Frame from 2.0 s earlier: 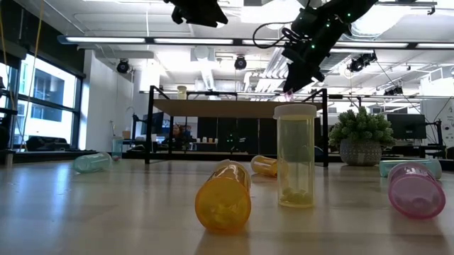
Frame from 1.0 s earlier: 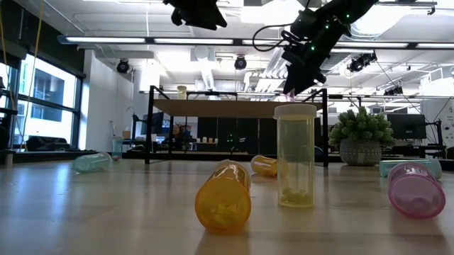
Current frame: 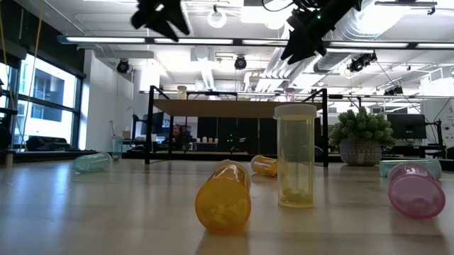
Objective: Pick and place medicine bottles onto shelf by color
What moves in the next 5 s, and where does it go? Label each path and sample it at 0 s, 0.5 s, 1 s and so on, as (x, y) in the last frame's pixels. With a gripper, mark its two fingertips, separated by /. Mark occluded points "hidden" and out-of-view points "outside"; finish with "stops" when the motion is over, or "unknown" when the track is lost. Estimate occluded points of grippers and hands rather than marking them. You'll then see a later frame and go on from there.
teal medicine bottle: (93, 163) (93, 163) (93, 163) (93, 163) (94, 163) (99, 163) (104, 163) (129, 150) (224, 67) (249, 34) (249, 24)
robot's left gripper: (177, 41)/(187, 36) (130, 48)/(143, 40) (93, 63)/(112, 55) (86, 106)/(109, 98) (80, 141)/(107, 139) (78, 168)/(104, 170) (87, 170)/(98, 171) (115, 159)/(123, 158) (221, 78)/(226, 69) (248, 49)/(252, 42) (250, 33)/(254, 29)
robot's right gripper: (280, 60)/(286, 64) (274, 55)/(280, 60) (267, 45)/(272, 53) (265, 40)/(269, 49) (266, 41)/(270, 49) (266, 41)/(270, 49) (266, 42)/(270, 50) (267, 36)/(269, 46) (264, 13)/(263, 28) outside outside/(249, 4)

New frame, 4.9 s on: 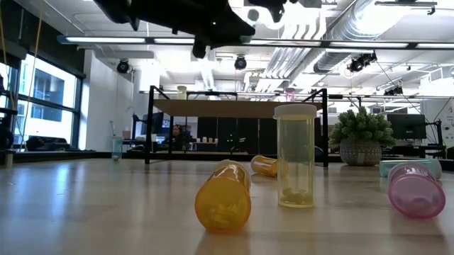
teal medicine bottle: (249, 26) (248, 14) (248, 12) (249, 17) (250, 28) (258, 41) (258, 66) (255, 88) (257, 95) stops
robot's left gripper: (250, 37)/(254, 31) (250, 24)/(254, 20) (250, 22)/(253, 17) (250, 22)/(253, 17) (245, 34)/(252, 25) (229, 21)/(237, 12) outside outside (201, 0)/outside stops
robot's right gripper: outside/(249, 1) outside/(247, 6) outside/(243, 8) outside/(244, 7) (245, 12)/(245, 19) (255, 34)/(256, 38) (252, 63)/(255, 66) (249, 85)/(252, 87) (252, 93)/(255, 94) stops

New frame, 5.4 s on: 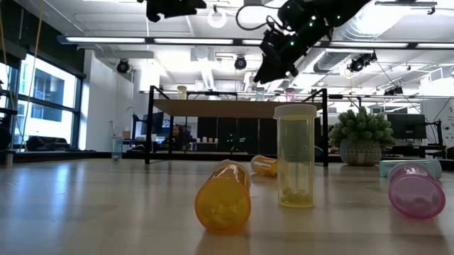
orange medicine bottle: (267, 166) (267, 166) (267, 166) (267, 166) (267, 166) (267, 166) (266, 166) (239, 148) (179, 102) (169, 76) (160, 50)
robot's left gripper: (197, 12)/(206, 7) (194, 34)/(202, 31) (180, 42)/(186, 38) (167, 48)/(171, 42) (152, 63)/(155, 57) (147, 67)/(150, 62) (147, 67)/(150, 62) (136, 70)/(135, 61) (123, 55)/(117, 37) (124, 44)/(114, 23) (145, 32)/(135, 10)
robot's right gripper: (254, 81)/(259, 83) (255, 53)/(259, 57) (260, 61)/(266, 69) (262, 72)/(276, 87) (264, 123)/(285, 135) (265, 155)/(288, 163) (269, 169)/(286, 174) (248, 160)/(256, 165) (180, 98)/(185, 108) (159, 47)/(163, 57) (157, 35)/(162, 45)

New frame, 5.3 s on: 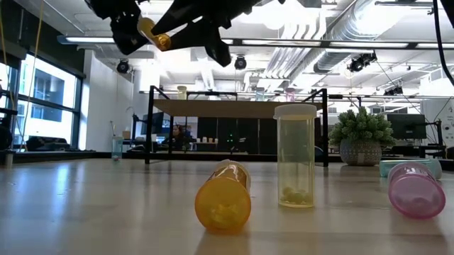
orange medicine bottle: (154, 34) (153, 32) (152, 30) (153, 29) (156, 36) (167, 49) (179, 52) (193, 55) (208, 68) (215, 85) (218, 89)
robot's left gripper: (146, 36)/(137, 14) (150, 38)/(141, 17) (147, 31)/(141, 17) (148, 30)/(142, 16) (149, 39)/(144, 27) (162, 51)/(160, 43) (169, 49)/(170, 46) (188, 49)/(191, 46) (203, 64)/(207, 61) (210, 80)/(213, 79) (212, 83)/(215, 82)
robot's right gripper: (156, 33)/(161, 43) (154, 31)/(159, 41) (154, 30)/(159, 41) (152, 26)/(161, 46) (165, 11)/(176, 37) outside/(206, 17) (228, 2)/(235, 16) (243, 29)/(251, 40) (248, 37)/(256, 46) stops

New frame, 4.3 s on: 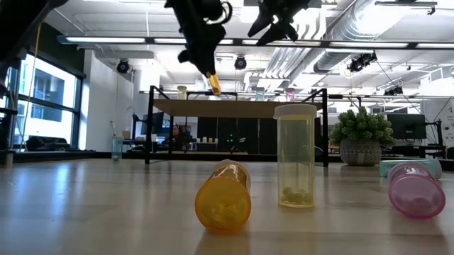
orange medicine bottle: (214, 84) (217, 88) (218, 91) stops
robot's left gripper: (208, 76)/(212, 74) (213, 79)/(215, 78) (214, 84)/(217, 83) (214, 87)/(217, 86) (214, 87)/(217, 86) (214, 87)/(216, 86) (213, 87)/(216, 86) (216, 84)/(219, 83) (214, 77)/(217, 76) (208, 59)/(211, 55) (215, 76)/(219, 72)

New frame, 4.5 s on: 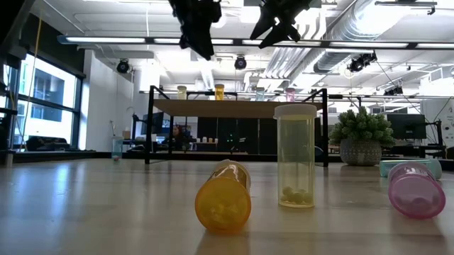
robot's left gripper: (208, 59)/(211, 55) (215, 76)/(219, 72) (216, 91)/(221, 89) (218, 91)/(222, 89) (220, 94)/(224, 92) (219, 95)/(223, 94) (220, 95)/(224, 93) (212, 72)/(217, 70) (178, 40)/(184, 40) (163, 61)/(168, 61) (158, 64)/(163, 64)
robot's right gripper: (251, 40)/(258, 48) (251, 40)/(258, 48) (251, 40)/(258, 48) (251, 40)/(258, 48) (250, 39)/(257, 47) (250, 40)/(258, 47) (250, 40)/(258, 47) (249, 39)/(257, 46) (232, 30)/(239, 39) (217, 60)/(223, 67) (207, 86)/(213, 91)

